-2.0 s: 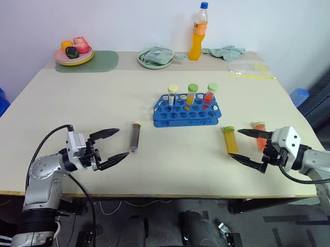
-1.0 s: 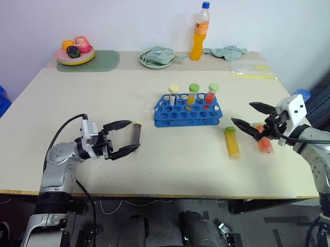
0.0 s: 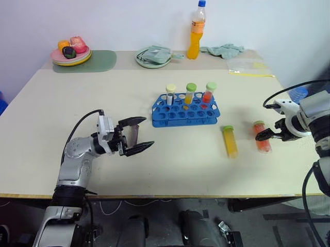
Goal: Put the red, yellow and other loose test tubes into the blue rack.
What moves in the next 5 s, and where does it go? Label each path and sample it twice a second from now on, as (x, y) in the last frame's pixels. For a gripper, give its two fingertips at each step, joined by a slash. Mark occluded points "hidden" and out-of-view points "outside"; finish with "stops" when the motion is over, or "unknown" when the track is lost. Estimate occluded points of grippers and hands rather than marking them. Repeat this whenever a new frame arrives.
red test tube with green cap: (262, 137) (260, 136) (256, 128) (243, 114) (226, 107) (209, 100) (207, 100) (209, 101) (211, 102) (211, 105) (211, 108)
left gripper: (146, 118)/(155, 142) (144, 122)/(153, 146) (144, 122)/(153, 146) (143, 121)/(151, 145) (139, 119)/(148, 142) (136, 117)/(145, 139) (135, 116)/(144, 138) (134, 114)/(143, 137) (135, 114)/(144, 137) (139, 114)/(148, 137) (143, 114)/(152, 138)
right gripper: (258, 135)/(255, 139) (252, 133)/(248, 136) (250, 127)/(247, 130) (241, 114)/(236, 116) (227, 105)/(220, 108) (213, 97)/(203, 100) (212, 96)/(201, 100) (214, 98)/(203, 101) (218, 102)/(206, 104) (227, 114)/(220, 115) (235, 123)/(232, 123)

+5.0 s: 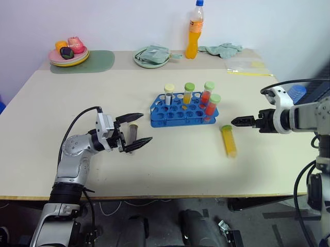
yellow test tube with green cap: (229, 142) (229, 142) (229, 142) (229, 141) (224, 138) (191, 107) (190, 106) (190, 94) (188, 99) (187, 97) (188, 100)
right gripper: (234, 122)/(231, 122) (225, 134)/(222, 137) (222, 136)/(218, 139) (223, 137)/(220, 140) (221, 136)/(216, 139) (196, 104)/(185, 110) (197, 102)/(185, 106) (196, 89)/(184, 93) (193, 95)/(182, 99) (192, 93)/(182, 96) (193, 98)/(182, 100)

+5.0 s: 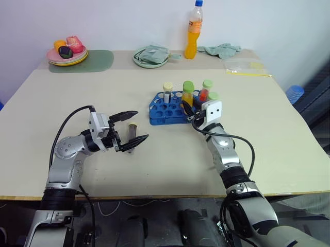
yellow test tube with green cap: (188, 100) (188, 103) (188, 105) (189, 107) (189, 107) (191, 108) (191, 108) (191, 108) (191, 108) (194, 108) (194, 108)
dark brown test tube with cream cap: (133, 137) (133, 137) (133, 137) (133, 137) (133, 137) (133, 137) (133, 137) (133, 137) (137, 129) (144, 101) (167, 96)
left gripper: (138, 112)/(149, 135) (136, 112)/(147, 135) (133, 112)/(144, 134) (128, 113)/(137, 133) (128, 119)/(129, 128) (130, 124)/(126, 126) (139, 132)/(135, 133) (140, 139)/(135, 138) (141, 132)/(137, 129) (150, 107)/(142, 103) (170, 105)/(163, 95)
right gripper: (193, 98)/(183, 100) (199, 101)/(187, 109) (206, 105)/(194, 120) (206, 109)/(196, 131) (194, 106)/(184, 129) (184, 104)/(175, 127) (183, 103)/(173, 126) (183, 103)/(172, 124) (184, 103)/(173, 124) (189, 103)/(178, 124) (192, 100)/(180, 120)

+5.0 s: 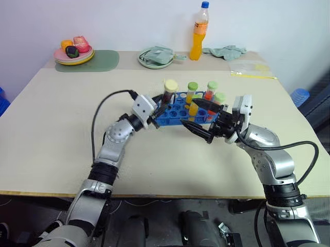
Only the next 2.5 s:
dark brown test tube with cream cap: (167, 96) (176, 107) (178, 107) (176, 103) (174, 106) (172, 110)
left gripper: (170, 105)/(163, 95) (180, 110)/(173, 103) (182, 110)/(175, 103) (179, 110)/(173, 101) (174, 115)/(163, 104) (169, 121)/(153, 107)
right gripper: (192, 100)/(180, 120) (199, 99)/(186, 119) stops

